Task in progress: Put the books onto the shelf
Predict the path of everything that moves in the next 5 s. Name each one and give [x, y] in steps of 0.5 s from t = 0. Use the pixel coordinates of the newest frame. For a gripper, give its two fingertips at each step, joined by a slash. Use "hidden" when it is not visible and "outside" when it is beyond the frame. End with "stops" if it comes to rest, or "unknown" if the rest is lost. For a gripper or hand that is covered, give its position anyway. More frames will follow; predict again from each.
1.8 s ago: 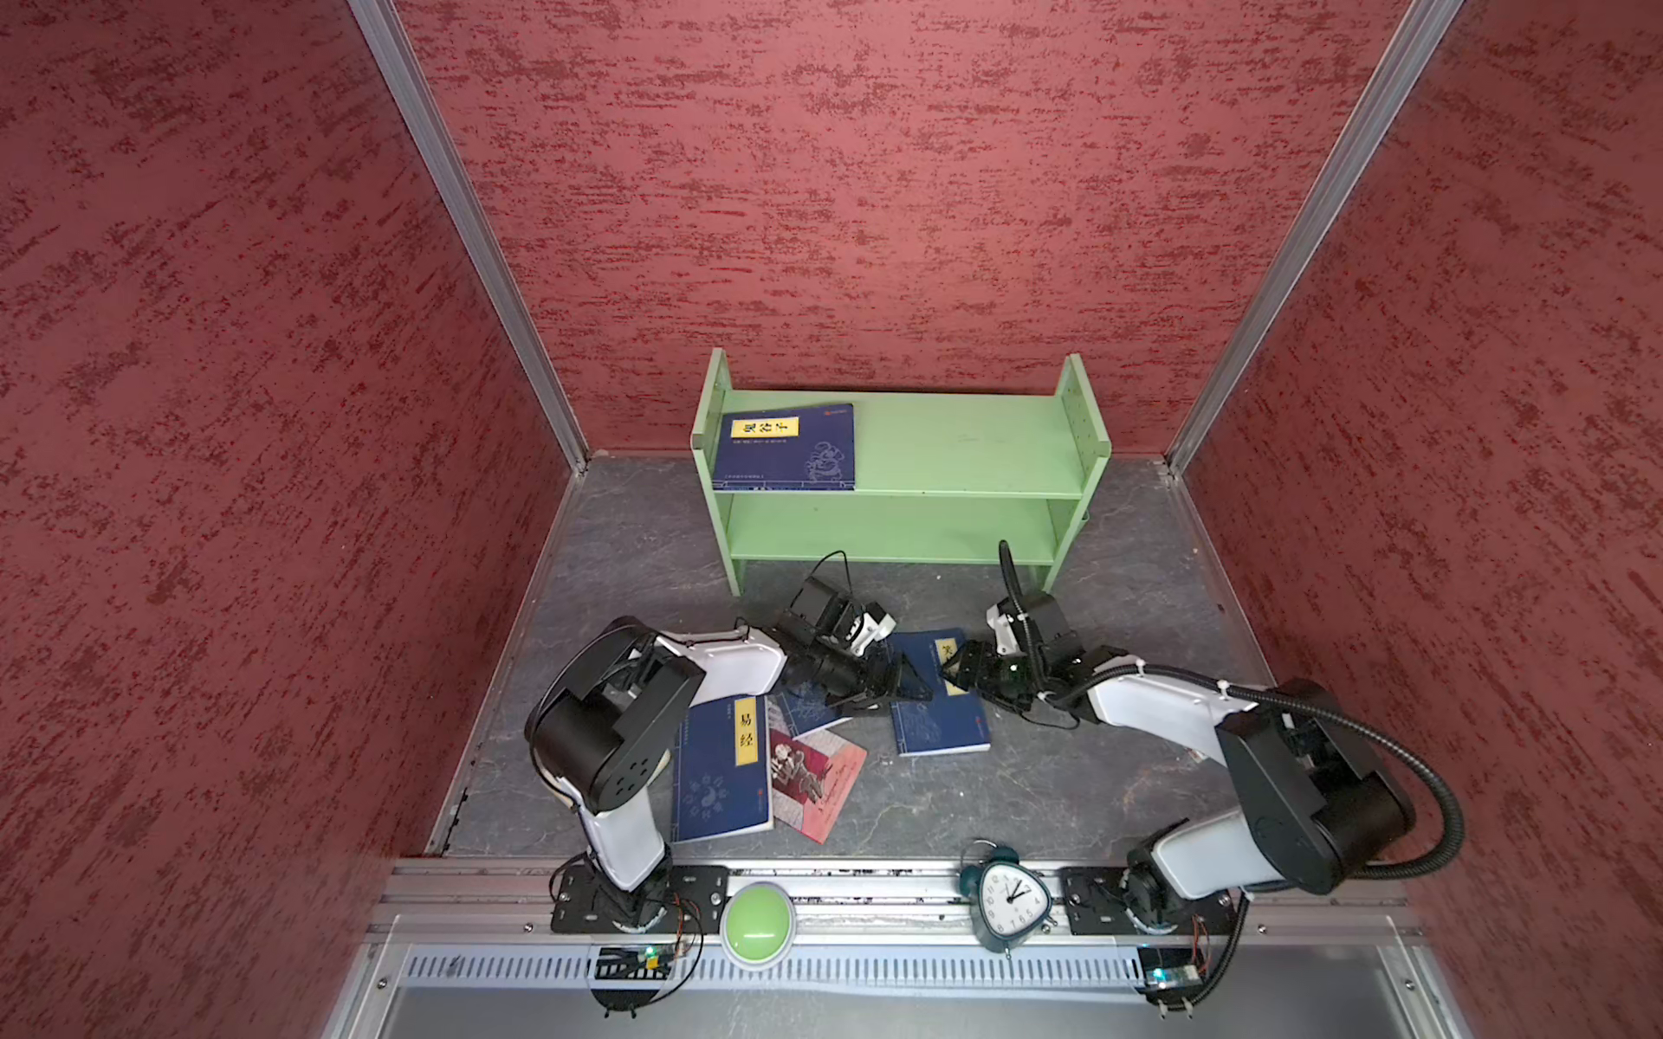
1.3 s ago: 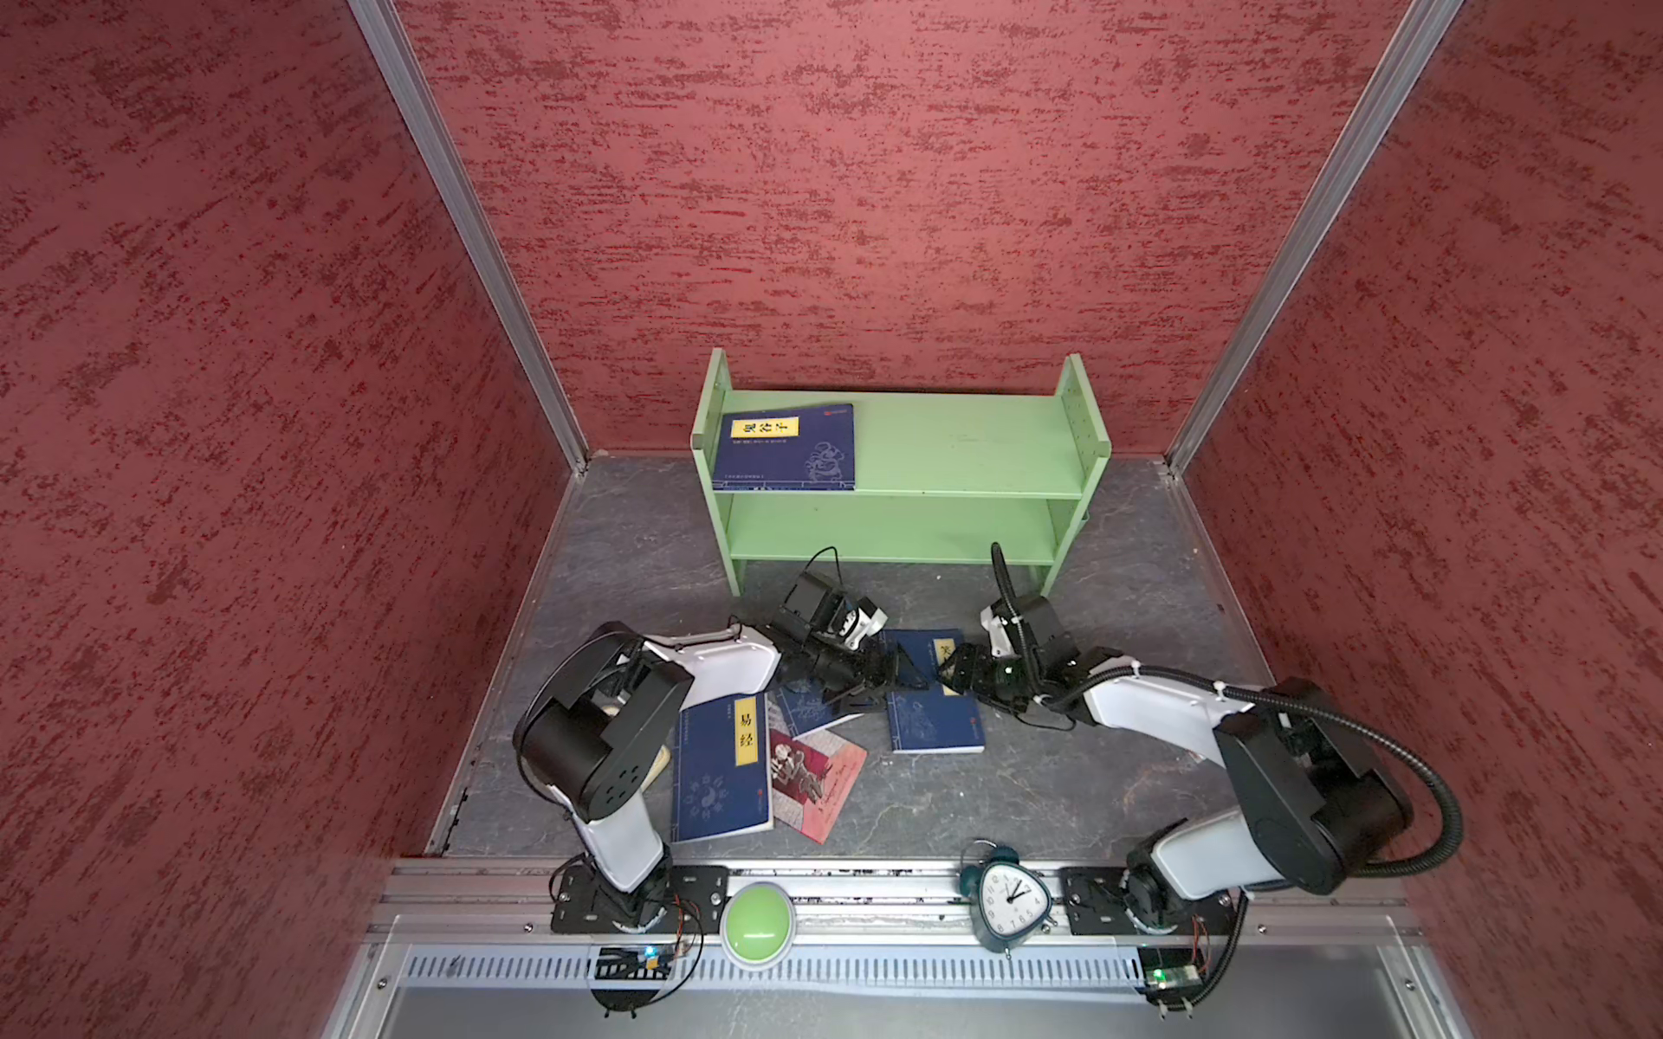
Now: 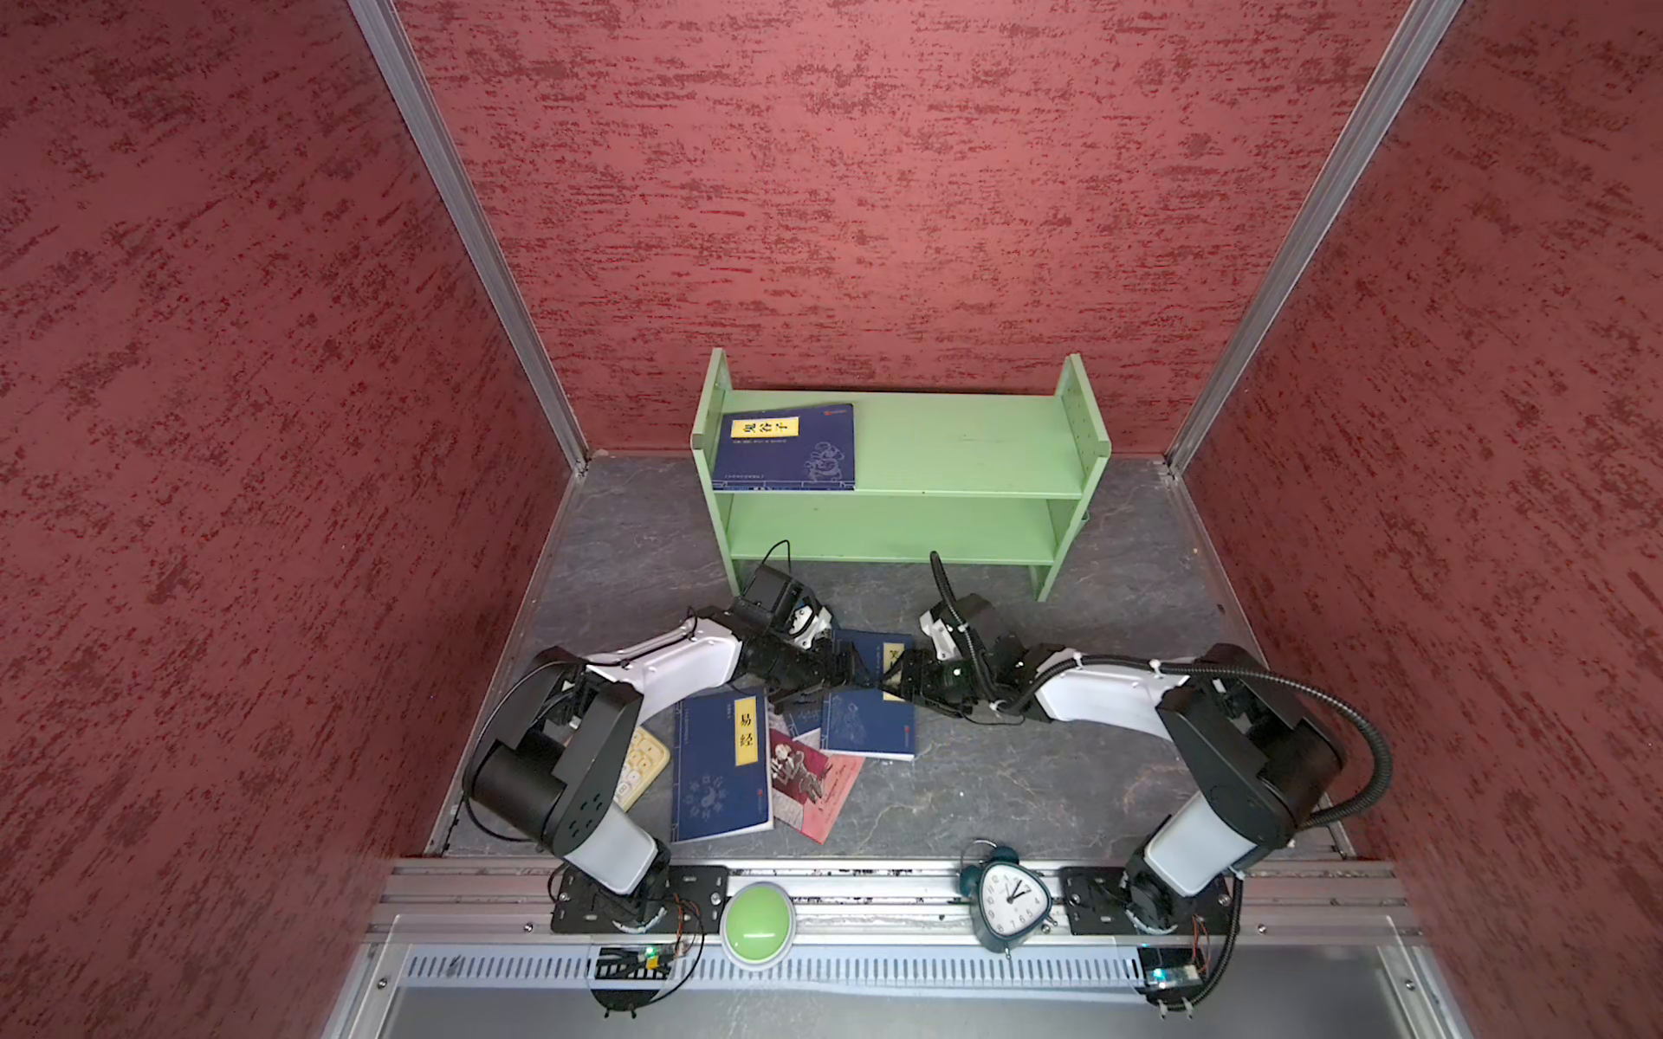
blue book with four-character yellow label: [870, 694] [863, 689] [865, 686] [868, 686] [868, 681] [894, 683] [950, 668] [921, 523] [848, 400] [811, 384] [816, 382]
robot's left gripper: [825, 704]/[873, 685] [819, 696]/[869, 680] [834, 697]/[878, 681] [848, 694]/[861, 689] [847, 690]/[851, 688] [874, 695]/[878, 694] [921, 682]/[925, 683] [910, 542]/[914, 542] [824, 422]/[827, 420] [797, 405]/[799, 401] [800, 410]/[802, 406]
robot's right gripper: [878, 689]/[910, 702] [872, 685]/[904, 697] [869, 683]/[901, 694] [869, 683]/[901, 694] [894, 689]/[930, 702] [934, 669]/[971, 683] [1011, 573]/[1054, 588] [1063, 518]/[1110, 534] [949, 482]/[974, 493] [867, 458]/[879, 472] [840, 436]/[848, 452]

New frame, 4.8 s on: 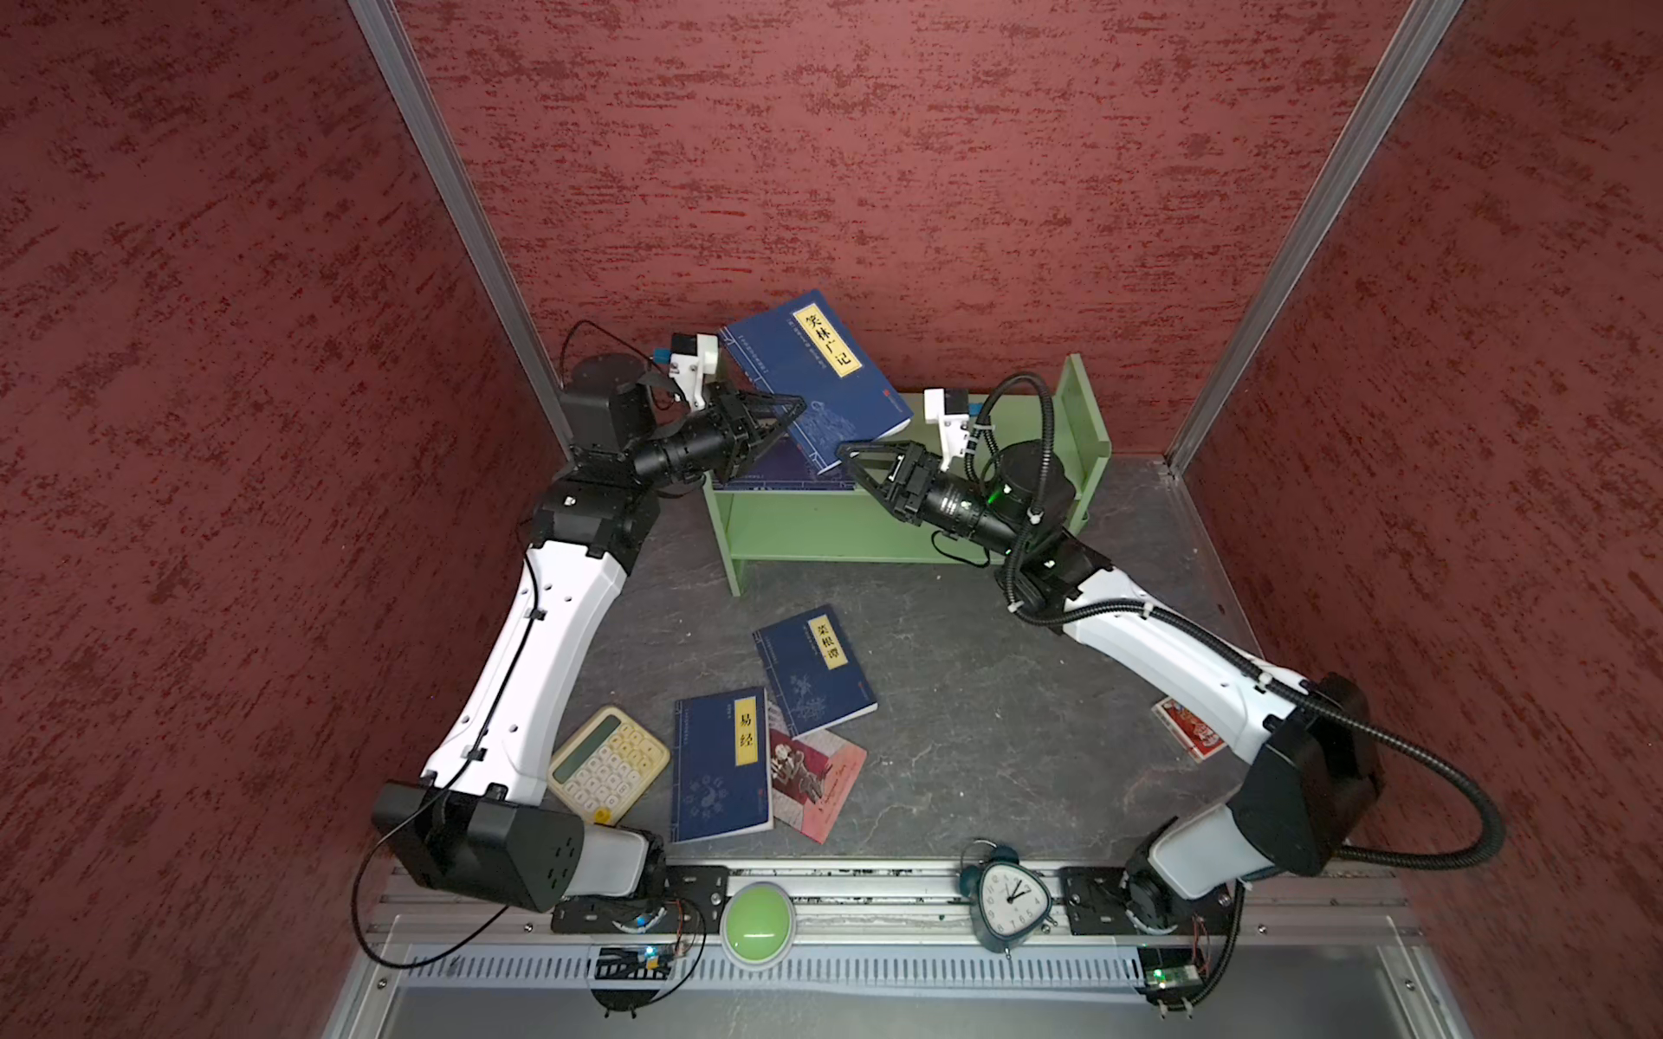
blue book with four-character yellow label: [816, 382] [818, 384] [819, 384] [817, 386] [846, 392] [844, 416] [829, 447] [819, 444] stops
robot's left gripper: [799, 408]/[801, 404] [802, 411]/[803, 407] [802, 410]/[803, 406] [794, 431]/[797, 420] [745, 447]/[760, 412] [730, 448]/[746, 414] [732, 449]/[747, 414] [738, 456]/[751, 420] stops
robot's right gripper: [841, 448]/[851, 464] [835, 418]/[840, 433] [833, 418]/[836, 430] [830, 426]/[831, 428] [863, 418]/[864, 420] [869, 438]/[871, 440] [852, 462]/[855, 465] [847, 447]/[854, 454] [855, 429]/[869, 442] [869, 432]/[881, 439] [872, 431]/[878, 434]

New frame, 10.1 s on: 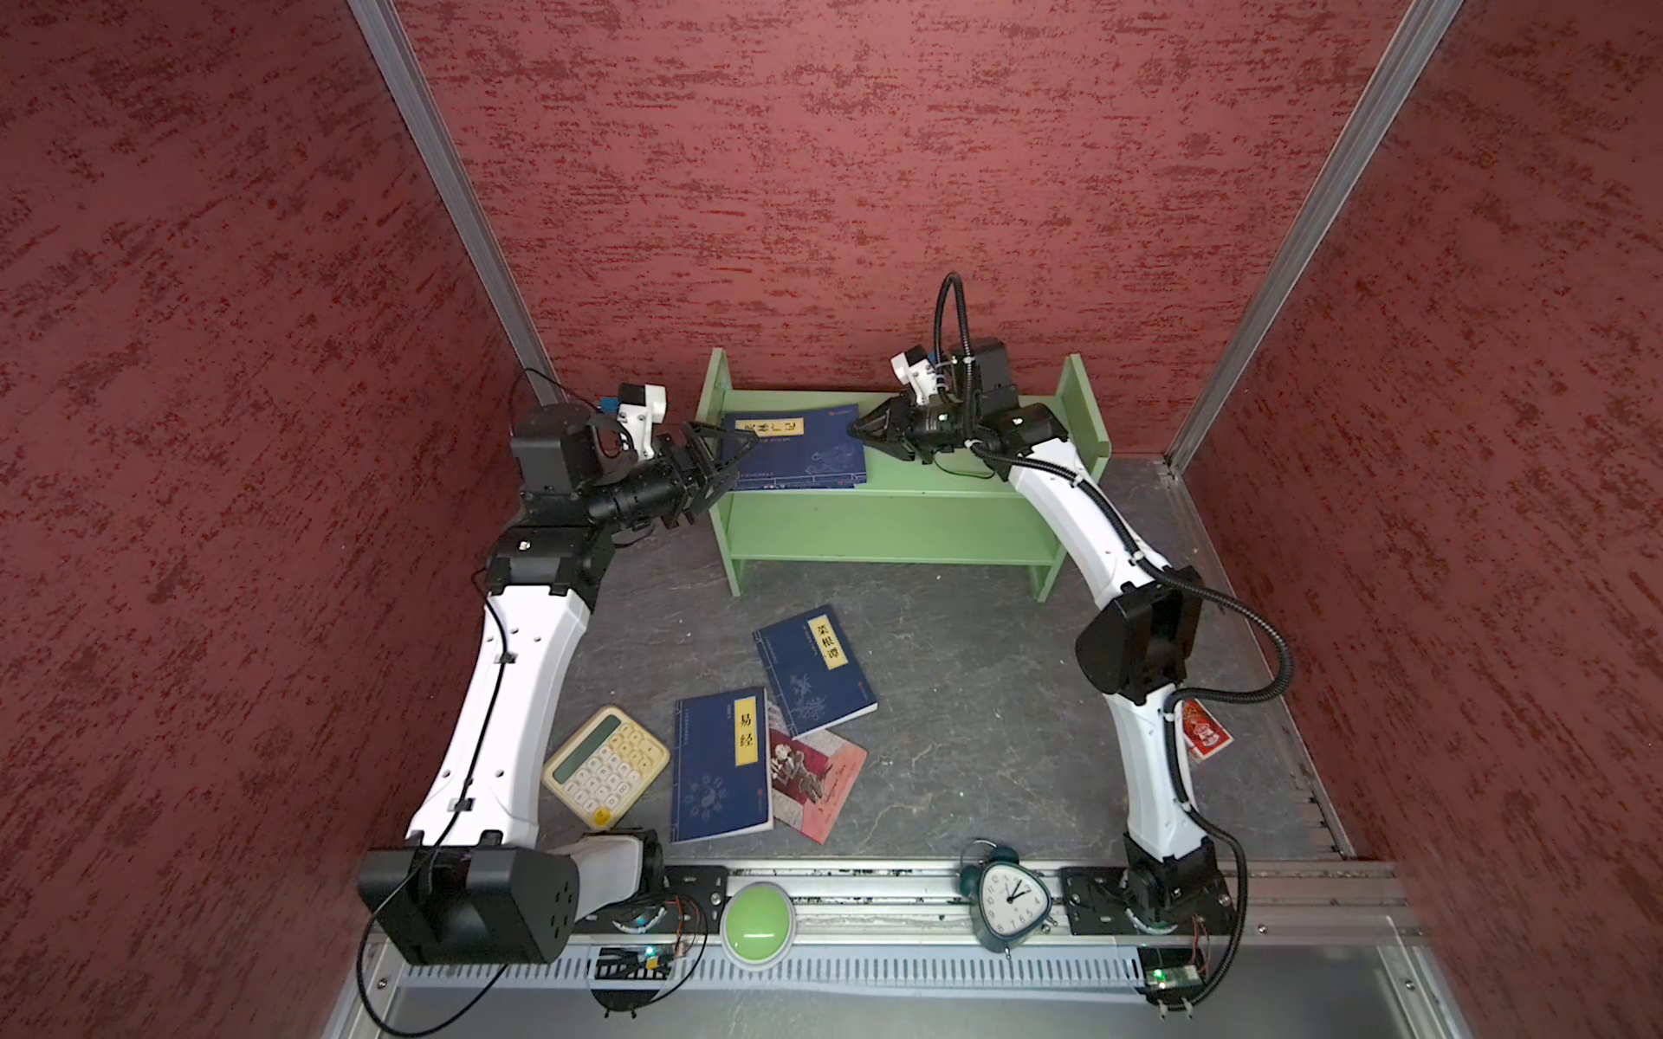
robot's left gripper: [737, 470]/[755, 438] [734, 492]/[757, 466] [738, 493]/[763, 469] [736, 495]/[764, 471] [733, 494]/[761, 470] [723, 490]/[751, 464] [719, 488]/[747, 463] [716, 488]/[744, 462] [718, 492]/[742, 464] [760, 597]/[793, 566] [746, 678]/[791, 647]
robot's right gripper: [853, 428]/[859, 433] [859, 419]/[873, 430] [876, 437]/[888, 445] [859, 444]/[870, 451] [854, 451]/[863, 455] [851, 451]/[859, 455] [848, 443]/[855, 448] [846, 443]/[854, 448] [850, 429]/[868, 436] [945, 482]/[971, 484] [894, 666]/[921, 666]

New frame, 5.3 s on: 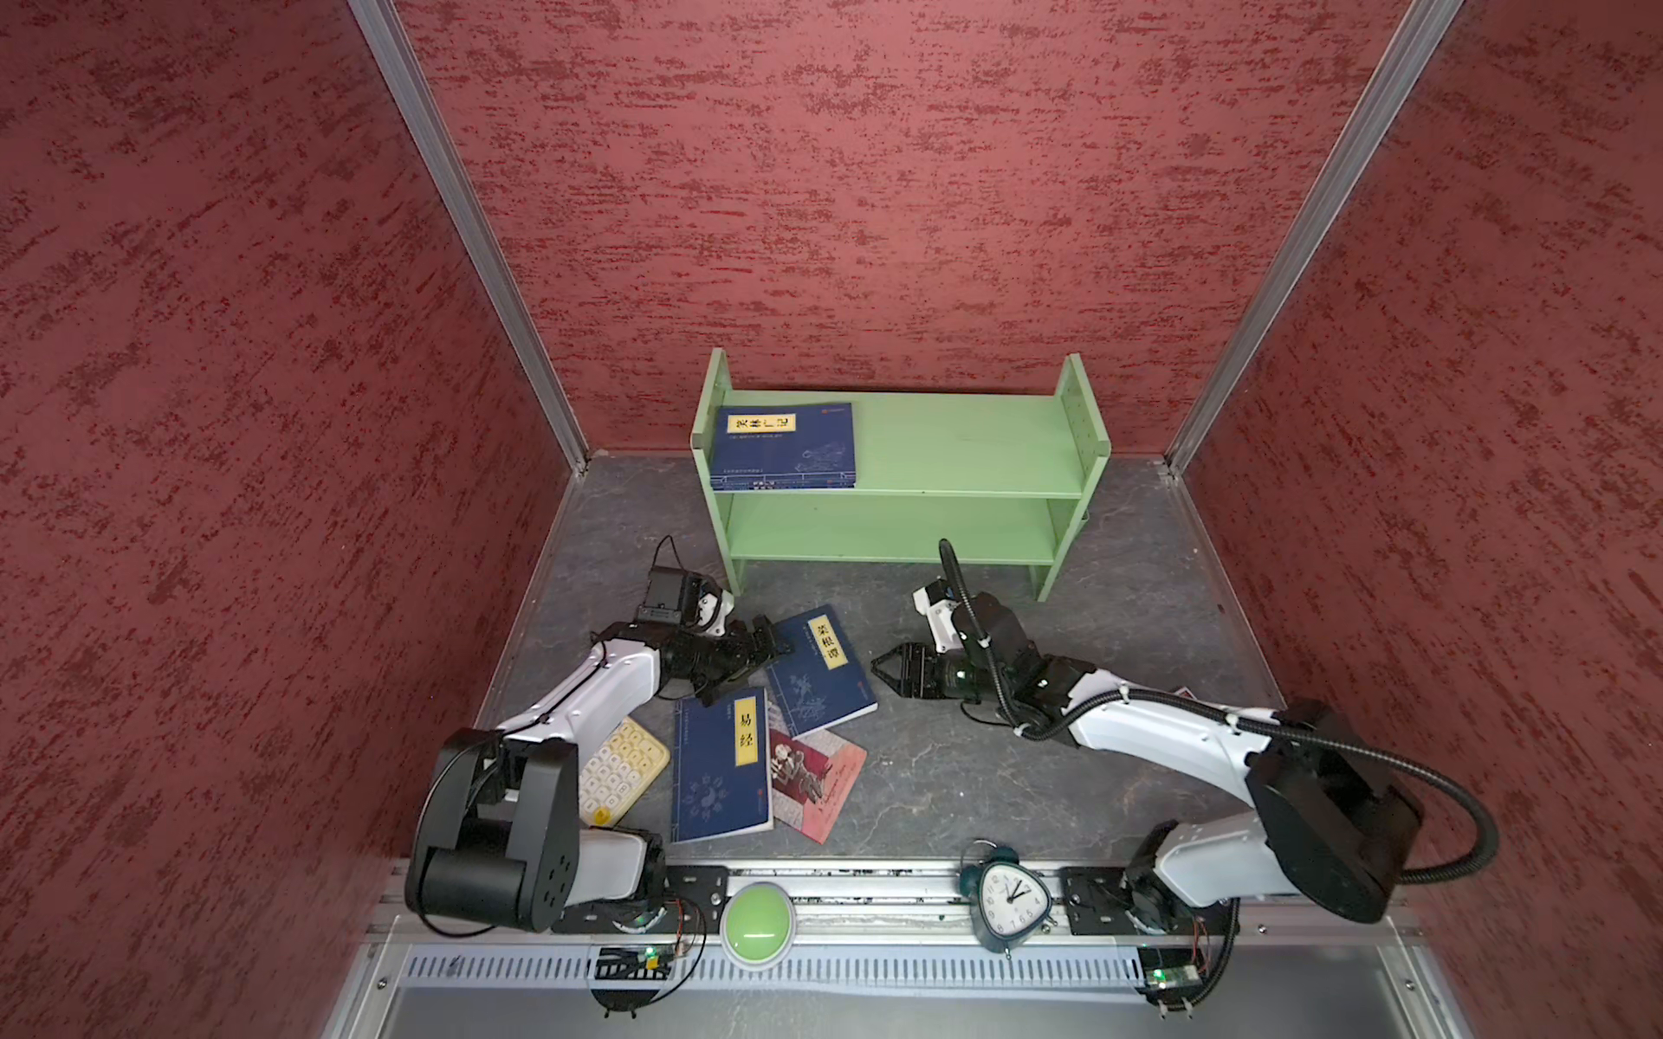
blue book with three-character yellow label: [816, 670] [816, 670] [816, 670] [824, 668] [827, 658] [830, 653] [838, 647] [876, 649] [924, 580] [919, 472] [873, 431]
robot's left gripper: [750, 681]/[794, 649] [755, 682]/[799, 650] [768, 681]/[810, 650] [782, 674]/[818, 645] [802, 663]/[828, 641] [810, 660]/[815, 656] [814, 655]/[817, 652] [854, 648]/[858, 646] [902, 598]/[906, 599] [882, 468]/[885, 468] [811, 424]/[813, 420]
robot's right gripper: [871, 669]/[898, 670] [855, 671]/[882, 672] [842, 665]/[869, 665] [836, 669]/[864, 669] [836, 669]/[863, 670] [845, 671]/[871, 674] [869, 642]/[896, 648] [919, 616]/[948, 624] [1016, 542]/[1044, 553] [994, 509]/[1009, 516] [912, 486]/[912, 496]

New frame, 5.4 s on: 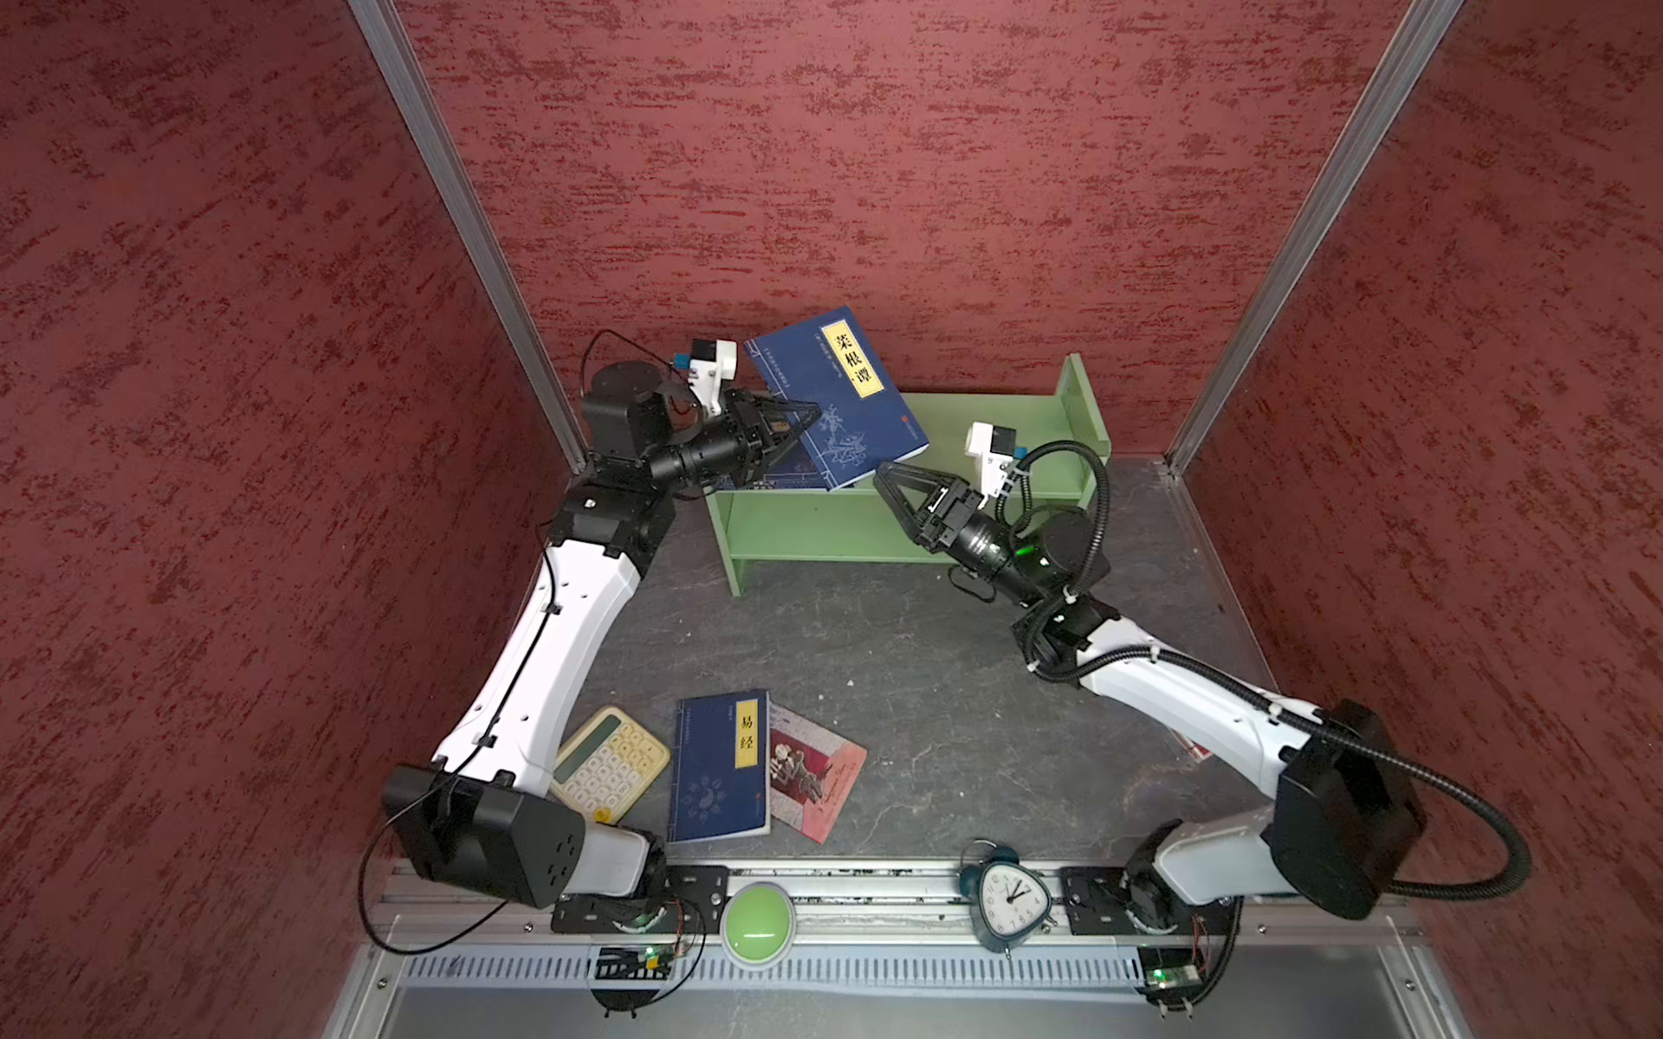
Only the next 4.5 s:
blue book with three-character yellow label: [837, 397] [840, 407] [837, 413] [830, 414] [829, 416] [822, 420] [816, 426] [810, 432] stops
robot's left gripper: [815, 415]/[817, 411] [817, 418]/[818, 414] [816, 429]/[817, 425] [799, 443]/[804, 416] [785, 443]/[788, 419] [778, 433]/[778, 414] [776, 426]/[776, 421] [772, 431]/[772, 426] [768, 436]/[769, 432] [761, 453]/[763, 434]
robot's right gripper: [881, 464]/[878, 475] [863, 451]/[859, 460] [856, 444]/[855, 446] [847, 443]/[847, 444] [855, 448]/[855, 450] [852, 443]/[851, 445] [850, 441]/[847, 453] [856, 443]/[854, 450] [851, 443]/[849, 452] [839, 435]/[839, 438]

